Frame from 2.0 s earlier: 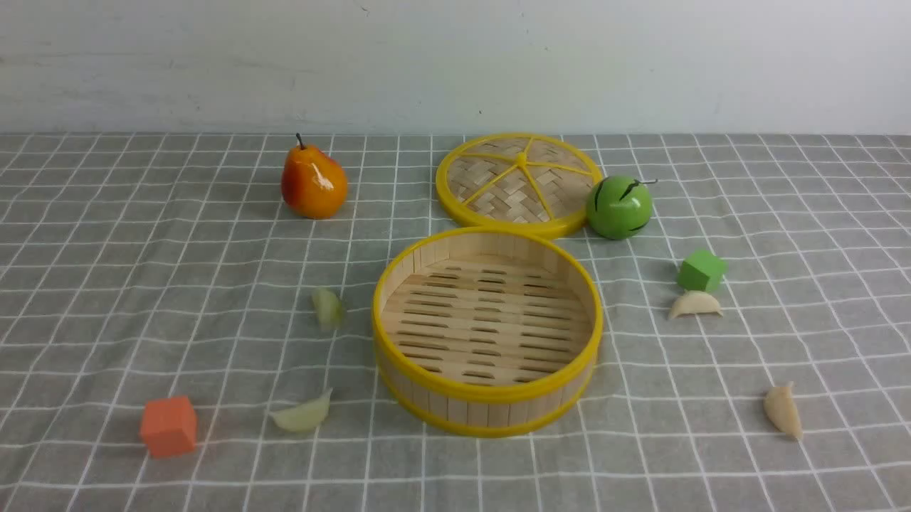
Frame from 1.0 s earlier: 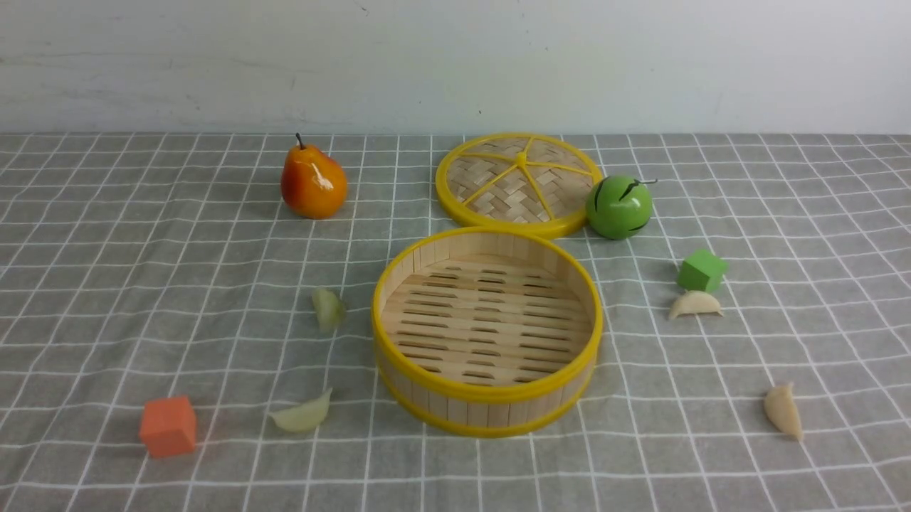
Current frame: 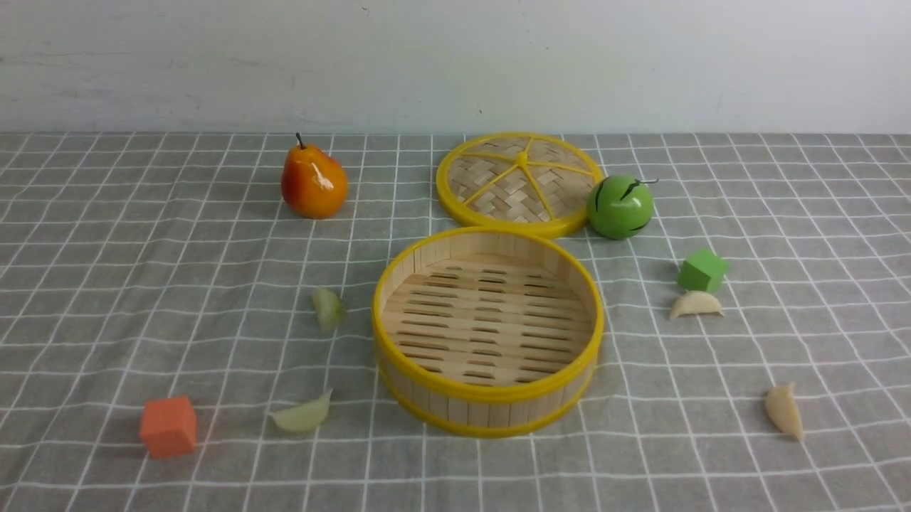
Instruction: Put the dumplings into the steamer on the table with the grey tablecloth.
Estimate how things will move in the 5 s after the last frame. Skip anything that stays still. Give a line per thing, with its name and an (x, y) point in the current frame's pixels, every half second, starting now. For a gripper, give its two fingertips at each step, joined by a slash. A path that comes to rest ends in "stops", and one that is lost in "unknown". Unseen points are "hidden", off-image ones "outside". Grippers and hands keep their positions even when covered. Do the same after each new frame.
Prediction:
pale green dumpling: (327, 307) (327, 307) (327, 307) (327, 307) (330, 312) (412, 273) (442, 301) (444, 299) (444, 299) (444, 299) hidden
robot's left gripper: outside outside (246, 320)/(246, 320) (293, 267)/(328, 262) (323, 312)/(346, 309) (394, 228)/(418, 227) (414, 268)/(465, 279) (295, 366)/(342, 387) (286, 414)/(305, 424) (437, 314)/(458, 315) (429, 354)/(482, 357)
robot's right gripper: outside outside outside (790, 485)/(792, 484) (779, 473)/(782, 470) (773, 469)/(778, 466) (769, 471)/(775, 467) (766, 474)/(773, 470) (761, 477)/(770, 471) (757, 469)/(767, 463) (758, 458)/(777, 448)

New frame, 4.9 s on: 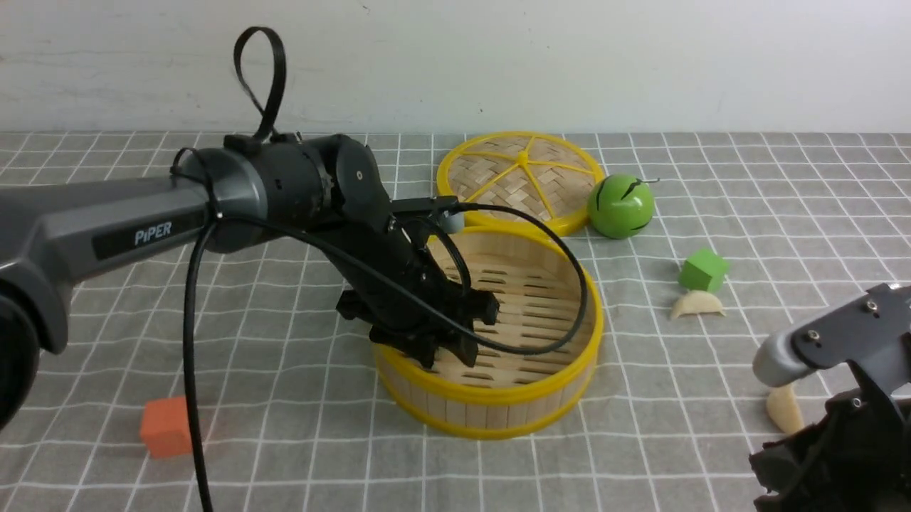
cream dumpling: (783, 411) (783, 411) hidden hidden hidden hidden (500, 293) stops
cream dumpling: (696, 304) (696, 304) (696, 304) (696, 304) (696, 304) (697, 304) (698, 303) (699, 308) (699, 316) (699, 324) (689, 294)
robot's left gripper: (435, 359)/(474, 361) (409, 231)/(459, 234) (222, 203)/(222, 203) (111, 510)/(111, 510) (147, 506)/(147, 506) (149, 501)/(149, 501) (154, 491)/(154, 491) stops
robot's right gripper: (755, 468)/(769, 460) (806, 369)/(865, 365) (778, 418)/(796, 417) (592, 265)/(607, 259) (496, 300)/(512, 294) (507, 240)/(552, 219) (686, 292)/(729, 278) (674, 321)/(712, 312) (690, 271)/(691, 271) (685, 299)/(704, 290) (684, 336)/(701, 327)

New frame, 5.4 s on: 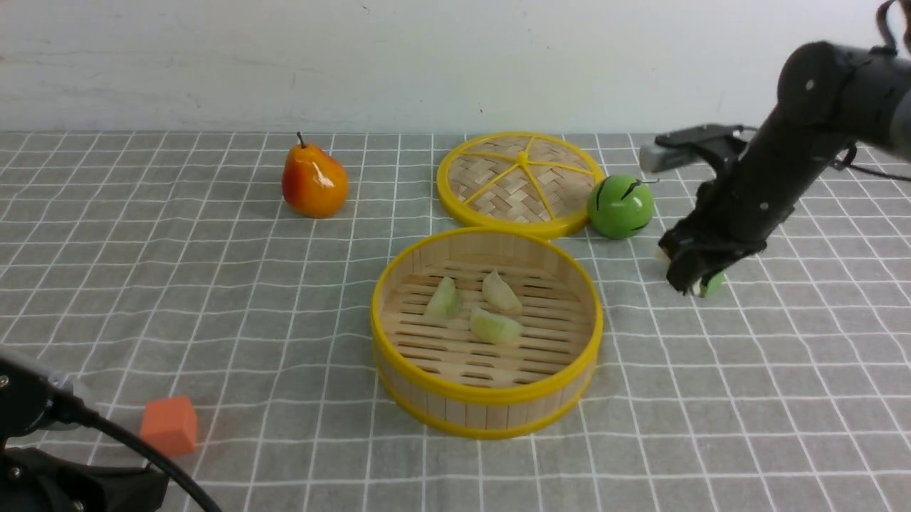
cream dumpling: (680, 270) (610, 292) (540, 314) (512, 323) stops
robot's right gripper: (675, 284)/(693, 277) (534, 303)/(551, 291) (506, 327)/(522, 314) (513, 334)/(528, 321) (516, 324)/(554, 299) (707, 32)/(708, 32) (795, 279)/(795, 278) (820, 496)/(822, 495) outside outside outside

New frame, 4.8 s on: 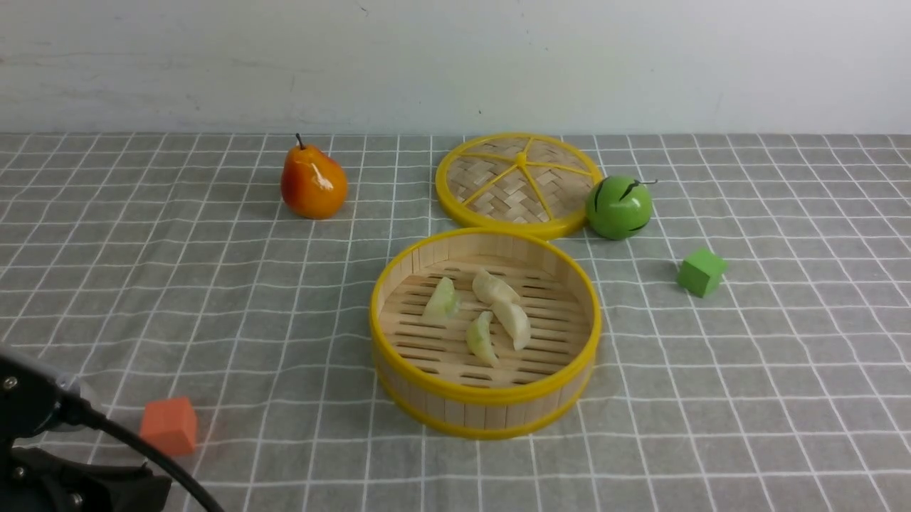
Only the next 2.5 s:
robot's left gripper: (144, 487)/(158, 494) outside outside stops

